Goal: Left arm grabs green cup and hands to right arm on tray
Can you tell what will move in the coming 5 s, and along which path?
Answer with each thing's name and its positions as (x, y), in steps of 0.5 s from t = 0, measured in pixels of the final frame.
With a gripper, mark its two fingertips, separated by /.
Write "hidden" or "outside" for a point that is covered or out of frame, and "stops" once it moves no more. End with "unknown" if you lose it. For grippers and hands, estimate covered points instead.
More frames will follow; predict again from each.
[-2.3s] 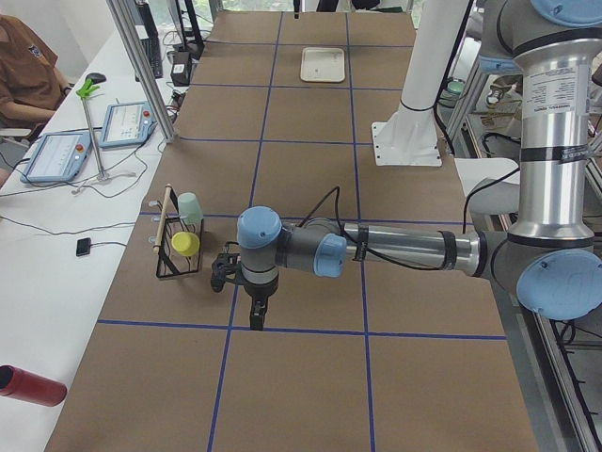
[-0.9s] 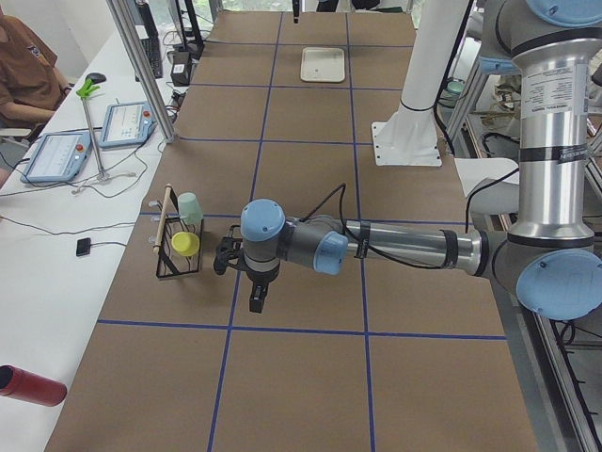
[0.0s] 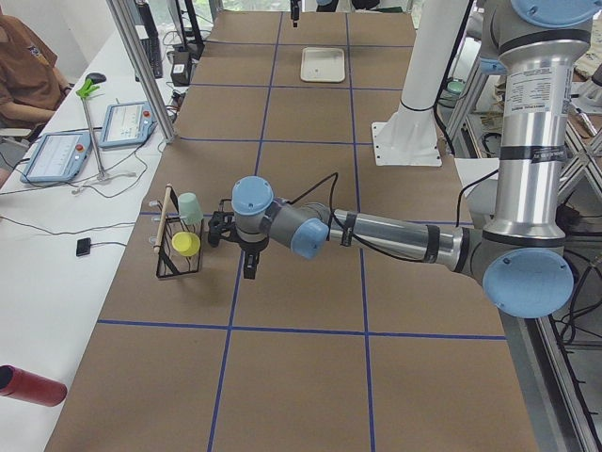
pale green cup: (190, 208) (190, 208) (190, 208) (190, 208) (190, 208) (190, 208) (190, 208) (189, 206) (198, 184) (210, 158) hidden
robot's left gripper: (252, 276)/(258, 247) (223, 230)/(231, 206) (204, 199)/(210, 179) (195, 197)/(201, 180) (192, 205)/(198, 189) (187, 208)/(193, 193) (185, 209)/(192, 195) (184, 206)/(190, 196) (190, 180)/(197, 172) (213, 148)/(218, 138) (239, 110)/(240, 96)
robot's right gripper: (295, 26)/(293, 19) (296, 29)/(293, 22) (295, 32)/(292, 24) (295, 33)/(292, 25) (296, 34)/(293, 26) (296, 34)/(293, 26) (296, 34)/(293, 27) (296, 35)/(293, 27) (296, 35)/(293, 27) (289, 38)/(285, 31) (280, 46)/(277, 40)

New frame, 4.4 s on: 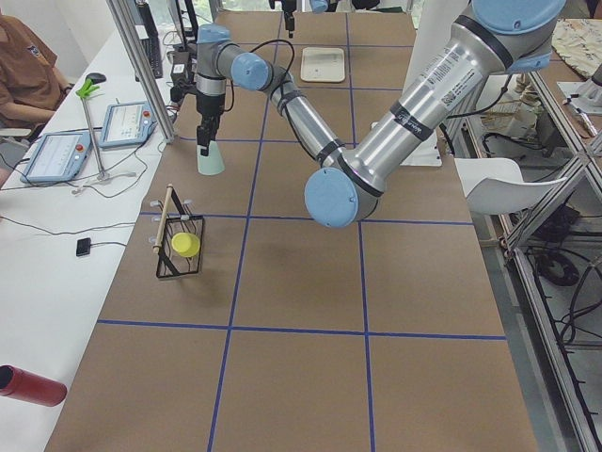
pale green cup: (210, 158) hidden hidden hidden hidden hidden (295, 40) (299, 39) (302, 38) (307, 36) (308, 35)
robot's left gripper: (206, 155)/(212, 145) (235, 118)/(237, 104) (247, 91)/(245, 74) (252, 78)/(248, 59) (263, 71)/(256, 53) (288, 63)/(279, 47) (296, 56)/(287, 41) (300, 55)/(290, 40) (304, 53)/(294, 39) (309, 52)/(299, 39) (310, 53)/(298, 39)
robot's right gripper: (291, 37)/(288, 30) (281, 44)/(278, 37) (275, 57)/(274, 52) (276, 62)/(277, 64) (283, 54)/(285, 63) (291, 44)/(293, 59) (298, 39)/(299, 56) (302, 37)/(302, 54) (303, 37)/(303, 53) (305, 38)/(305, 49) (306, 42)/(306, 45)

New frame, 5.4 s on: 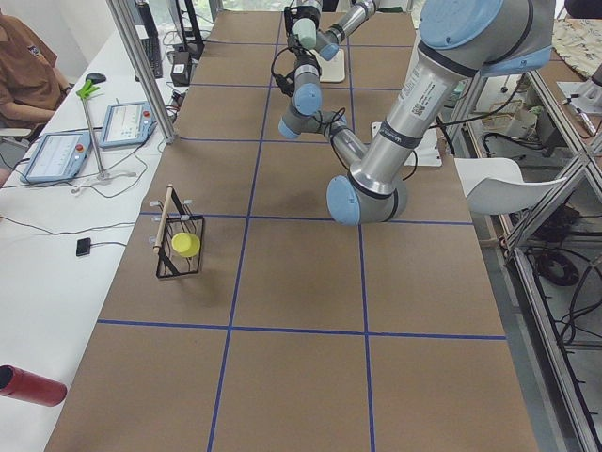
pale green cup: (305, 34) (300, 49) (295, 63) (291, 71) (293, 68) (305, 59) (317, 51) (320, 53) stops
robot's left gripper: (312, 55)/(296, 36) (295, 68)/(280, 47) (270, 102)/(260, 76) (249, 125)/(243, 97) (234, 154)/(230, 126) (222, 181)/(220, 153) (214, 195)/(215, 168) (213, 197)/(214, 169) (216, 192)/(217, 165) (221, 210)/(225, 182) (231, 268)/(240, 240)
robot's right gripper: (305, 43)/(305, 44) (301, 48)/(302, 49) (293, 70)/(293, 71) (288, 73)/(288, 73) (292, 58)/(292, 58) (313, 44)/(313, 44) (316, 46)/(316, 46) (319, 50)/(319, 50) (321, 52)/(320, 50) (314, 42)/(313, 35) (303, 29)/(303, 23)

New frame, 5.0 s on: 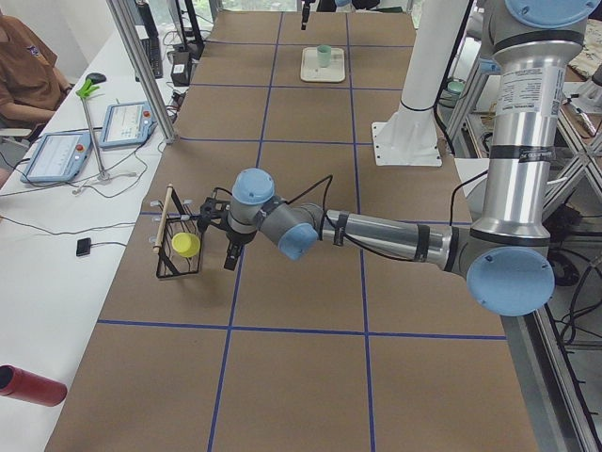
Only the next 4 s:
robot's left gripper: (229, 262)/(238, 235) (264, 322)/(274, 293) (284, 332)/(288, 299) (279, 322)/(282, 289) (278, 321)/(280, 288) (273, 322)/(277, 289) (272, 322)/(276, 290) (268, 318)/(273, 286) (266, 316)/(271, 284)
robot's right gripper: (304, 30)/(304, 24) (296, 22)/(295, 14) stops

